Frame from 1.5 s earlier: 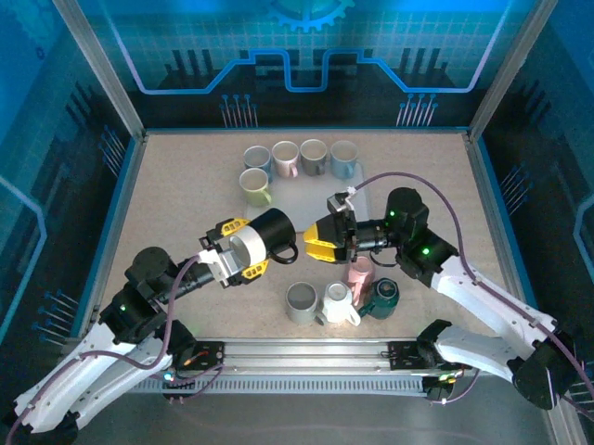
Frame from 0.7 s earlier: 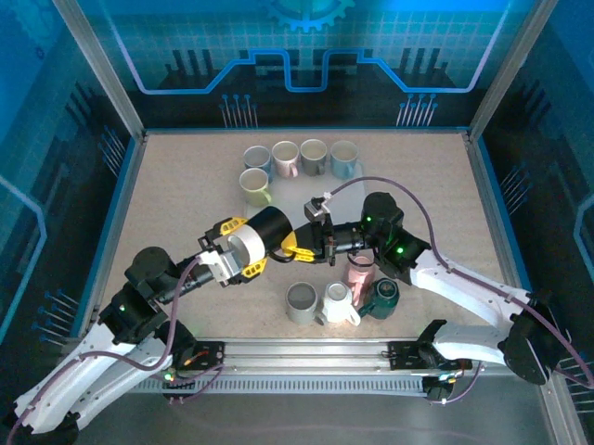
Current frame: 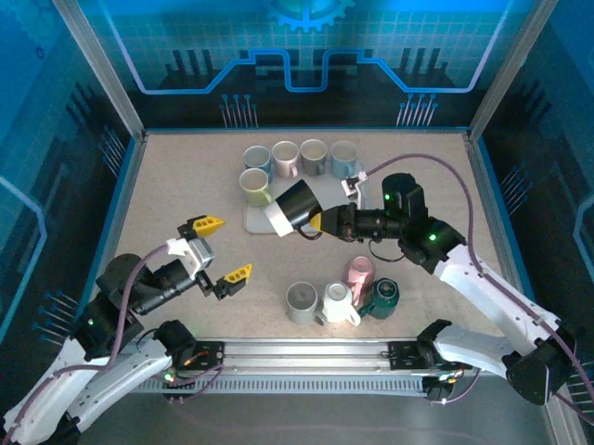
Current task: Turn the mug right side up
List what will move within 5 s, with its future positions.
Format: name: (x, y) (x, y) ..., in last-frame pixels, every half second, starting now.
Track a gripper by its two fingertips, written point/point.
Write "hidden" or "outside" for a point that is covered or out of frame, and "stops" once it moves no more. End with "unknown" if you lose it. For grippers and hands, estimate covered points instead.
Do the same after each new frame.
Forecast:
black mug with white base: (293, 209) (298, 208) (303, 207) (303, 204) (294, 197) (286, 190) (283, 186) stops
robot's left gripper: (227, 223)/(253, 261) (206, 232)/(236, 251) (209, 248)/(238, 262) (215, 252)/(242, 268) (215, 252)/(241, 268) (215, 252)/(241, 268) (215, 253)/(242, 268) (215, 253)/(242, 268) (228, 257)/(254, 272) (276, 267)/(293, 300) (291, 273)/(289, 313)
robot's right gripper: (313, 223)/(314, 224) (330, 222)/(333, 220) (326, 223)/(329, 220) (318, 222)/(321, 219) (306, 212)/(309, 210) (296, 201)/(299, 198) (293, 197)/(298, 192) (293, 198)/(301, 191) (295, 204)/(308, 191) (321, 235)/(334, 214) (326, 254)/(336, 231)

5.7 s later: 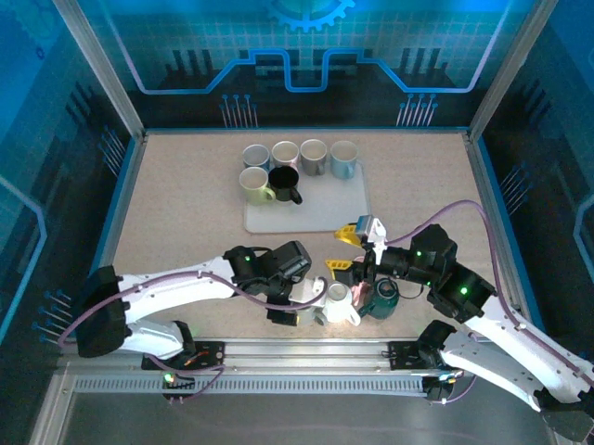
tall grey mug: (303, 303) (303, 303) (299, 304) (287, 285) (274, 261) (261, 237) (264, 239) (265, 240) (261, 236) (279, 232) (301, 221)
robot's left gripper: (303, 280)/(297, 316) (306, 286)/(300, 319) (305, 290)/(299, 317) (284, 260)/(279, 290) (273, 237)/(276, 260) (250, 228)/(264, 248) (253, 229)/(266, 249) (257, 230)/(270, 251) (252, 228)/(265, 248) (256, 230)/(272, 260) (239, 221)/(264, 259)
robot's right gripper: (327, 261)/(335, 236) (325, 263)/(334, 239) (325, 263)/(333, 239) (328, 245)/(340, 227) (322, 226)/(335, 216) (316, 240)/(320, 240) (308, 247)/(309, 250) (285, 241)/(286, 246) (279, 239)/(279, 241) (297, 239)/(298, 240) (332, 231)/(335, 229)

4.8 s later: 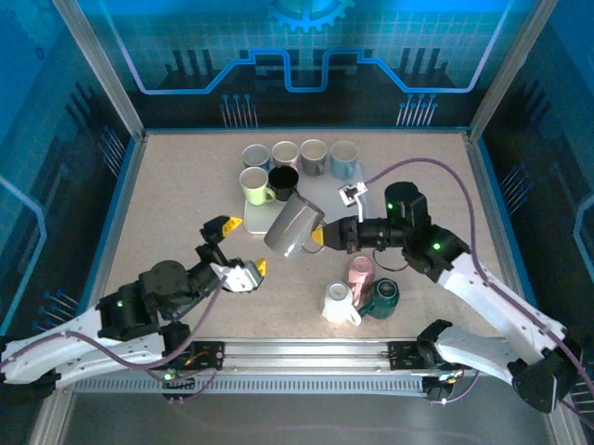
tall grey mug: (295, 225) (310, 214) (326, 203) (319, 189) (315, 184) stops
robot's left gripper: (244, 222)/(265, 258) (235, 235)/(264, 267) (223, 260)/(251, 284) (228, 266)/(255, 292) (229, 266)/(255, 292) (229, 266)/(256, 292) (227, 263)/(256, 284) (276, 259)/(311, 269) (318, 266)/(354, 274) (320, 282)/(354, 296) (319, 289)/(350, 306)
robot's right gripper: (314, 234)/(316, 234) (341, 231)/(344, 228) (337, 213)/(341, 210) (327, 192)/(331, 190) (321, 192)/(325, 190) (316, 189)/(326, 183) (312, 179)/(326, 170) (344, 204)/(360, 197) (376, 221)/(396, 214) (384, 228)/(406, 220) (383, 229)/(405, 222)

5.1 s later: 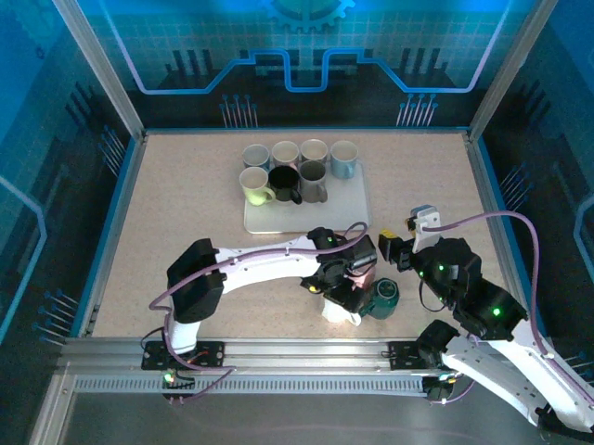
white mug: (339, 303) (320, 279) (293, 251) (263, 233) (250, 237) (251, 240) (260, 237) (284, 223) (312, 206) (341, 189) (347, 184)
robot's left gripper: (318, 290)/(348, 306) (318, 289)/(339, 301) (271, 235)/(294, 250) (239, 235)/(259, 259) (221, 237)/(243, 262) (231, 238)/(252, 263) (233, 236)/(257, 267) (210, 233)/(241, 262) (210, 258)/(237, 283) (217, 264)/(241, 292) (216, 263)/(240, 291)
robot's right gripper: (383, 229)/(405, 222) (381, 230)/(403, 222) (354, 233)/(372, 222) (327, 224)/(337, 218) (305, 234)/(308, 233) (279, 252)/(279, 250) (276, 253)/(275, 253) (332, 216)/(336, 213) (365, 203)/(369, 201) (353, 200)/(358, 198) (352, 197)/(357, 195)

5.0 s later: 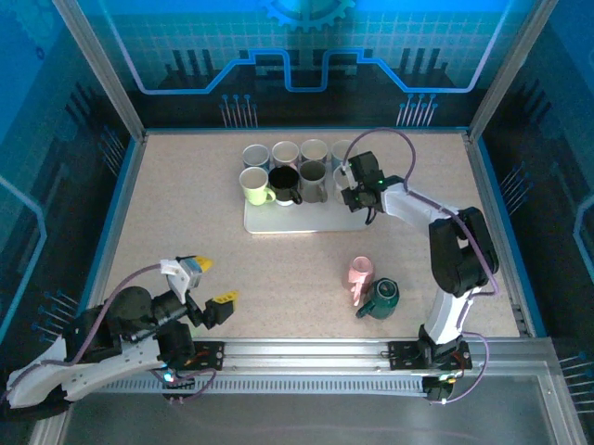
pink mug: (360, 277) (360, 277) (360, 277) (360, 277) (360, 277) (360, 277) (355, 274) (347, 271) (315, 238) (286, 215) (285, 213)
robot's left gripper: (216, 263)/(240, 291) (216, 263)/(240, 291) (216, 263)/(240, 290) (212, 258)/(240, 279) (295, 246)/(328, 263) (344, 256)/(376, 270) (337, 259)/(369, 271) (334, 265)/(358, 273) (308, 238)/(333, 245) (273, 217)/(289, 221) (280, 210)/(291, 220)
robot's right gripper: (352, 197)/(357, 195) (346, 194)/(351, 193) (344, 194)/(354, 190) (350, 180)/(365, 176) (377, 191)/(395, 189) (408, 204)/(427, 204) (400, 214)/(418, 213) (394, 218)/(412, 217) (381, 221)/(398, 218) (336, 222)/(345, 217) (311, 229)/(310, 228)

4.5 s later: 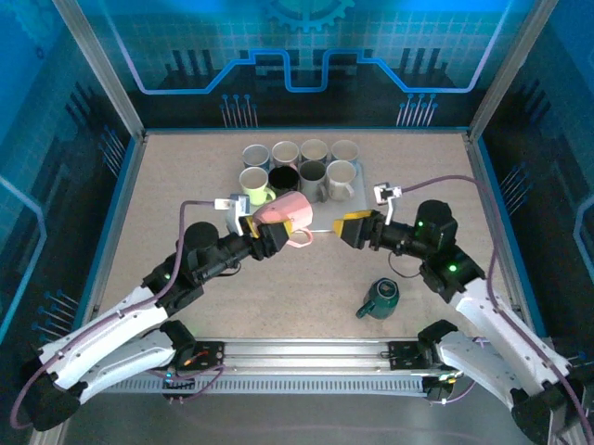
pink mug: (286, 215) (285, 212) (283, 212) (292, 213) (301, 216) (289, 208) stops
robot's left gripper: (273, 217)/(289, 222) (280, 210)/(291, 221) (276, 213)/(287, 226) (242, 218)/(264, 231) (217, 243)/(248, 254) (217, 250)/(248, 262) (218, 250)/(248, 262) (219, 250)/(249, 262) (220, 251)/(251, 262) (269, 248)/(298, 266) (365, 266)/(387, 295)
robot's right gripper: (335, 222)/(344, 218) (311, 229)/(310, 228) (301, 230)/(300, 231) (309, 229)/(311, 229) (313, 230)/(317, 227) (299, 219)/(303, 216) (297, 217)/(301, 214) (299, 218)/(304, 214) (298, 219)/(316, 207) (342, 191)/(366, 183) (392, 196)/(423, 191)

